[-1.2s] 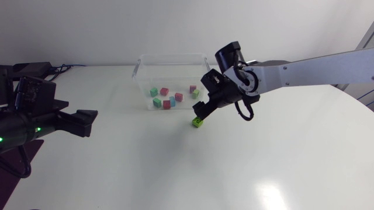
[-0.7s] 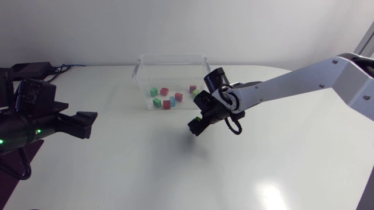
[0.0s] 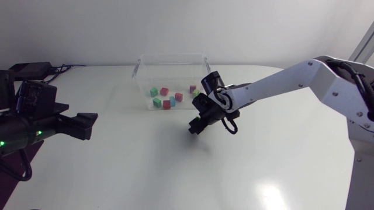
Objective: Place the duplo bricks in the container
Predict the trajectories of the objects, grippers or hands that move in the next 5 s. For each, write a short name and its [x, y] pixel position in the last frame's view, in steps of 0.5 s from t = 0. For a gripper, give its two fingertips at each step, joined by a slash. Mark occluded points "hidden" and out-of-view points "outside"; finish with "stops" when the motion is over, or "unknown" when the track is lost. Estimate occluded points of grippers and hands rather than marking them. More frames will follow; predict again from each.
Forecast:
lime green duplo brick: [198, 122] [196, 98] [195, 75] hidden [183, 101] stops
robot's left gripper: [71, 110]/[100, 121] [68, 109]/[99, 119] [67, 110]/[97, 120] [64, 110]/[95, 120] [59, 111]/[91, 121] [51, 109]/[85, 119] [37, 110]/[75, 120] [30, 115]/[69, 124] [31, 119]/[70, 128] [43, 127]/[78, 131] unknown
robot's right gripper: [193, 129]/[203, 121] [198, 122]/[204, 118] [201, 80]/[208, 76] [192, 68]/[199, 65] [191, 69]/[210, 61] [222, 59]/[248, 49] [262, 63]/[296, 52] [296, 82]/[338, 70] [312, 103]/[355, 94] [300, 122]/[337, 119] unknown

